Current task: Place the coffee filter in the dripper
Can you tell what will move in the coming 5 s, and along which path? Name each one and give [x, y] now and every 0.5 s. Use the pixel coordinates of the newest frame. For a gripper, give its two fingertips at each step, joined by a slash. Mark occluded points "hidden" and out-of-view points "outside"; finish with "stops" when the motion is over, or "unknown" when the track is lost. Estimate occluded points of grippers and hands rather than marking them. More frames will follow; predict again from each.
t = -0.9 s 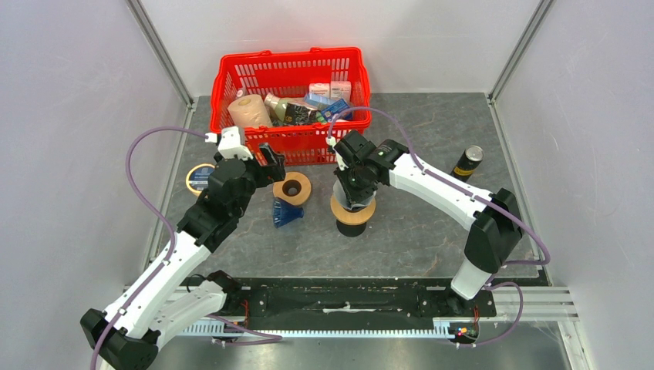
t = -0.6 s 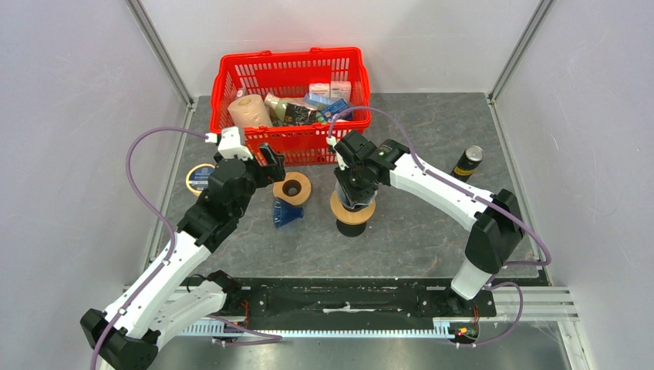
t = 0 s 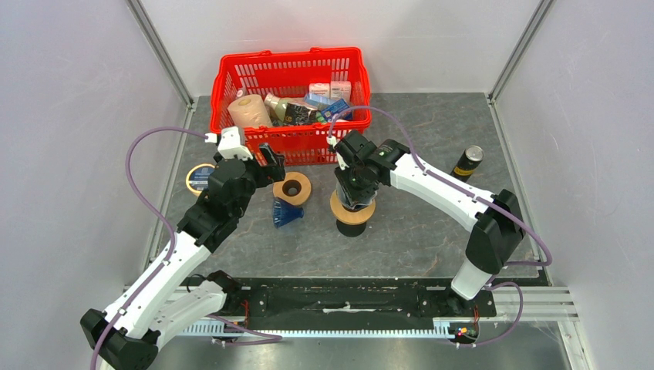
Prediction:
robot's left gripper: [253, 161]/[281, 155] [252, 160]/[280, 155] [251, 160]/[279, 154] [251, 164]/[278, 157] [249, 186]/[275, 175] [261, 204]/[286, 194] [267, 209]/[291, 200] [262, 204]/[286, 194] [260, 192]/[280, 179] [266, 196]/[285, 185] [268, 197]/[285, 189]
robot's right gripper: [349, 204]/[353, 202] [348, 201]/[348, 201] [350, 189]/[357, 186] [402, 155]/[436, 153] [433, 161]/[464, 171] stops

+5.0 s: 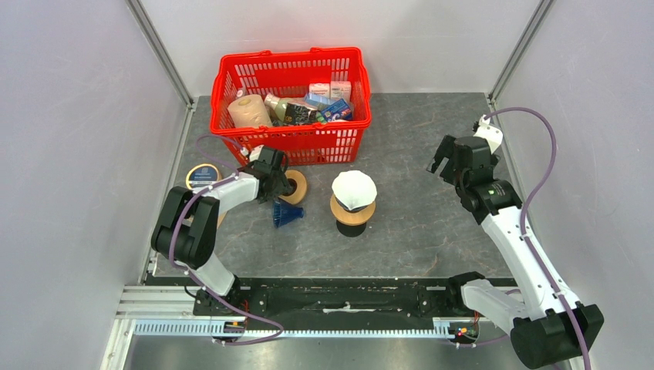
wooden ring holder: [288, 186] [289, 187] [292, 192] [292, 196] [291, 193] [288, 195] [288, 197] [288, 201] [285, 206] [280, 212] [275, 222]
blue ribbed cone dripper: [286, 213] [286, 213] [288, 221] [290, 226] [290, 226] [288, 228] [294, 234] [310, 235] [324, 234] stops
robot's left gripper: [269, 197]/[284, 190] [273, 196]/[283, 191] [275, 200]/[286, 195] [275, 203]/[286, 198] [274, 200]/[285, 195] [271, 200]/[282, 195] [269, 205]/[280, 200] [272, 208]/[283, 203] [269, 214]/[280, 209] [265, 218]/[276, 213] [256, 236]/[267, 229]
robot's right gripper: [437, 160]/[466, 172] [438, 160]/[467, 173] [438, 155]/[467, 167] [436, 153]/[464, 165] [429, 147]/[456, 159] [433, 142]/[460, 153] [448, 125]/[474, 140] [453, 126]/[477, 141] [451, 133]/[475, 150] [450, 134]/[474, 151] [443, 137]/[466, 153]

